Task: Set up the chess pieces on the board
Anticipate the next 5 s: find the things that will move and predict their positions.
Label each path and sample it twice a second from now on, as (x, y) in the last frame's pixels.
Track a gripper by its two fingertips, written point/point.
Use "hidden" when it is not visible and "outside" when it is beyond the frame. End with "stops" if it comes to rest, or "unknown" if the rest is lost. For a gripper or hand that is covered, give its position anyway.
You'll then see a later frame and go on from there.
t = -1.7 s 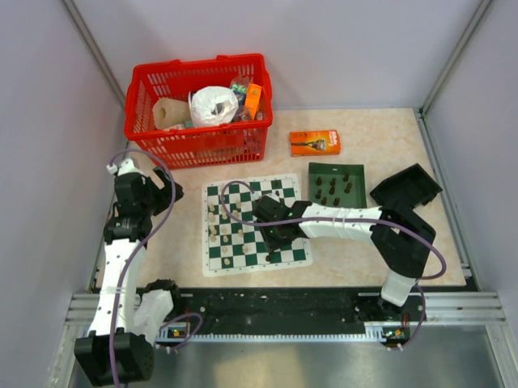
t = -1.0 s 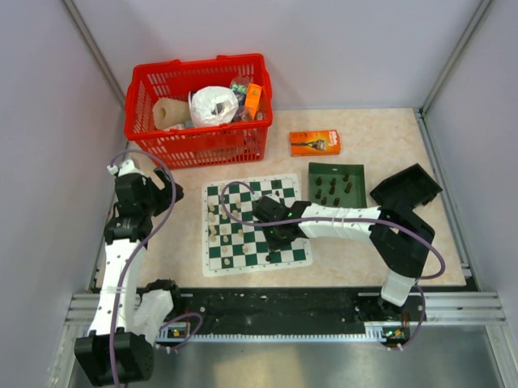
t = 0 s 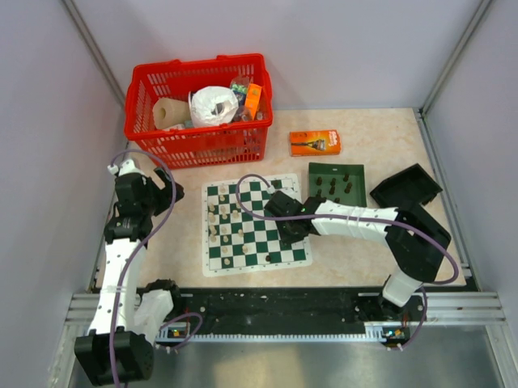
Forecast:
dark chess pawn: (268, 258) (268, 258) (268, 258) (268, 258) (268, 258) (269, 256) (281, 253) (286, 254) stops
robot's right gripper: (285, 241)/(288, 240) (285, 242)/(289, 241) (277, 235)/(284, 233) (265, 254)/(272, 251) (264, 258)/(270, 255) (267, 256)/(270, 255) (277, 249)/(279, 248) (287, 252)/(289, 251) stops

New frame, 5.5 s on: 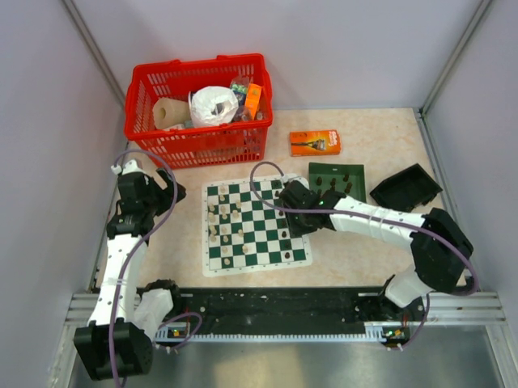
robot's left gripper: (161, 204)/(184, 188) (158, 199)/(181, 183) (159, 195)/(181, 178) (157, 192)/(180, 174) (154, 189)/(177, 171) (154, 186)/(176, 168) (155, 187)/(177, 169) (157, 187)/(179, 169) stops
robot's right gripper: (292, 231)/(299, 229) (319, 179)/(333, 180) (340, 176)/(353, 178) (339, 172)/(350, 173) (330, 181)/(340, 182) (320, 192)/(328, 192) (320, 199)/(328, 198) stops

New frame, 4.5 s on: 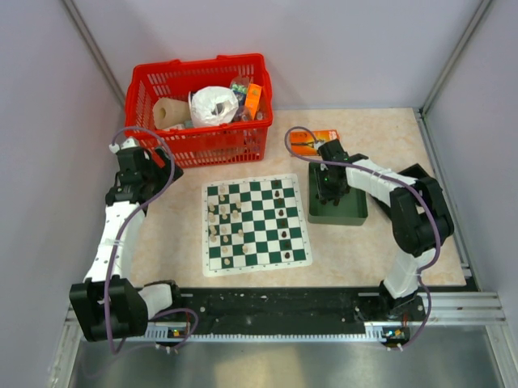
dark chess rook: (324, 200) (324, 200) (325, 200) (314, 193) (299, 185) (295, 183) (291, 182) stops
robot's right gripper: (321, 200)/(328, 199) (323, 200)/(326, 199) (324, 200)/(327, 199) (319, 182)/(322, 182) (298, 183)/(301, 182) (289, 180)/(291, 180) (286, 179)/(289, 178) (286, 180)/(289, 179) (285, 180)/(290, 178) (290, 166)/(298, 164) (315, 174)/(323, 174)

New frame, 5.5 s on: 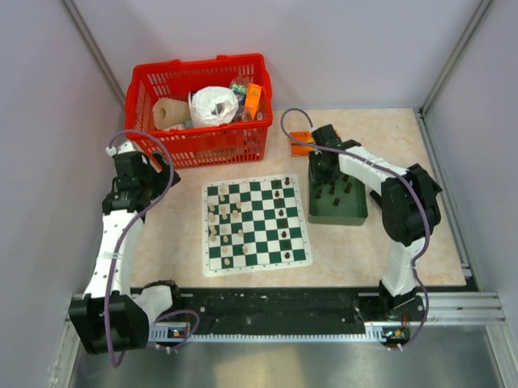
dark chess knight: (319, 181) (319, 181) (319, 181) (318, 179) (304, 171) (293, 179) (290, 187) stops
robot's right gripper: (315, 183)/(323, 182) (316, 182)/(322, 181) (318, 179)/(322, 179) (320, 178)/(321, 178) (308, 163)/(309, 163) (292, 180)/(294, 180) (290, 186)/(291, 186) (289, 188)/(291, 188) (289, 190)/(291, 189) (286, 188)/(292, 186) (311, 164)/(325, 164)

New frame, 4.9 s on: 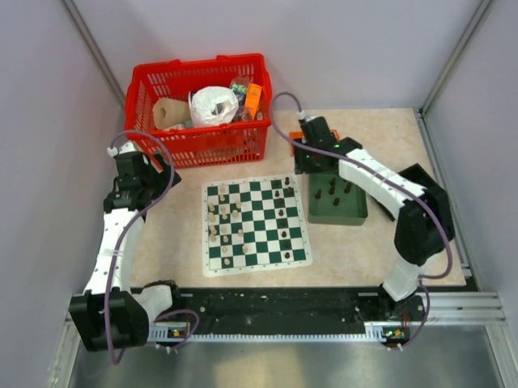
dark chess bishop: (332, 190) (332, 190) (332, 190) (332, 190) (332, 190) (332, 190) (331, 190) (329, 184) (308, 184) (294, 191) (290, 198)
robot's right gripper: (298, 169)/(309, 168) (337, 172)/(351, 174) (332, 176)/(343, 178) (330, 185)/(339, 186) (330, 190)/(337, 190) (330, 189)/(337, 190) (330, 188)/(336, 188) (332, 187)/(334, 187) (311, 173)/(314, 172) (293, 190)/(296, 189) (291, 195)/(293, 195)

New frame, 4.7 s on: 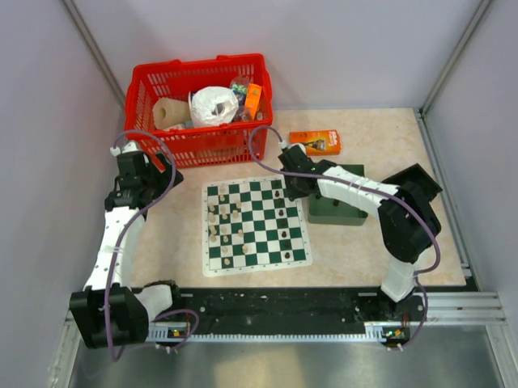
robot's right gripper: (292, 194)/(294, 194) (290, 194)/(292, 194) (290, 197)/(292, 197) (287, 199)/(294, 198) (293, 178)/(304, 177) (338, 175)/(349, 177) (338, 177)/(350, 179) (319, 187)/(331, 187) (316, 190)/(327, 190) (316, 191)/(324, 191) (316, 190)/(322, 190)

